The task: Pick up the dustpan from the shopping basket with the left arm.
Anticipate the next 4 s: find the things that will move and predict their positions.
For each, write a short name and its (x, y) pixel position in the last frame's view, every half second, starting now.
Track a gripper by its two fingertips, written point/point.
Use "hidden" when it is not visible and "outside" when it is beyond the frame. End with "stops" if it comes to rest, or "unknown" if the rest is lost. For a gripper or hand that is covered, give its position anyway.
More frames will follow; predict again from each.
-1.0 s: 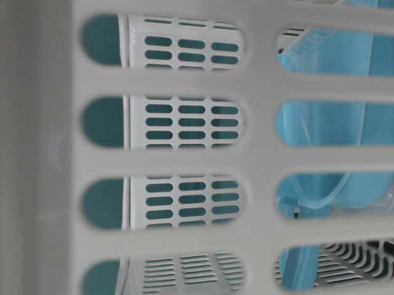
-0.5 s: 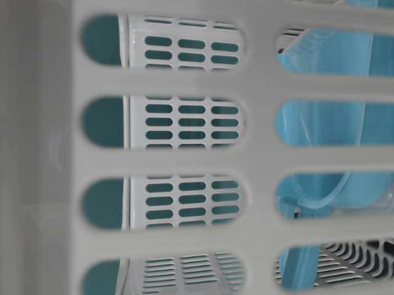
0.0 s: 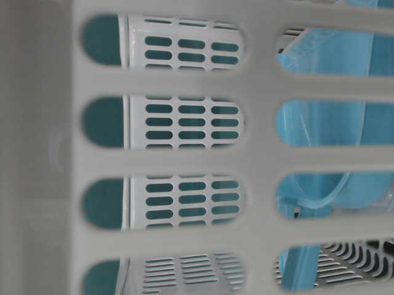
blue plastic dustpan: (342, 126) (342, 126) (342, 126) (342, 126) (336, 127) (211, 132) hidden hidden hidden
black robot gripper: outside outside (241, 218)/(225, 198) (348, 258)/(322, 225) (342, 246)/(329, 230) (231, 217)/(222, 210) outside outside outside

